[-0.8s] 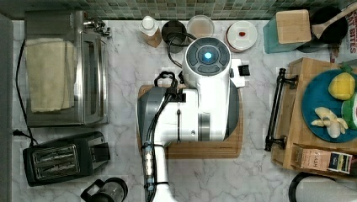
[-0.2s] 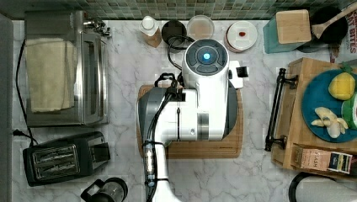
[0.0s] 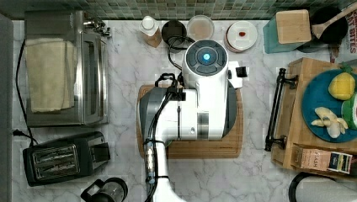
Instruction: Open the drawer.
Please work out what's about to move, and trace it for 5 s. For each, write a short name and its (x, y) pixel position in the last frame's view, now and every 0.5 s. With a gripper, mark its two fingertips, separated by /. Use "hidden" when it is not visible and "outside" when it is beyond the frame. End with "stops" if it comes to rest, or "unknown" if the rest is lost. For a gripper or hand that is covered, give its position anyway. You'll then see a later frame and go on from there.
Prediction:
wooden drawer with black handle: (314, 117) (314, 117) (314, 117) (314, 117) (314, 117) (314, 117) (314, 117) (314, 117) (314, 117) (303, 115) (284, 111)
gripper: (214, 101)/(192, 85) (224, 99)/(199, 89) (256, 85)/(231, 77) (286, 106)/(261, 98) (290, 98)/(265, 91) (288, 101)/(263, 95) (288, 105)/(263, 100) (281, 106)/(257, 101) (280, 110)/(257, 104) (275, 112)/(254, 105) (256, 106)/(235, 100)

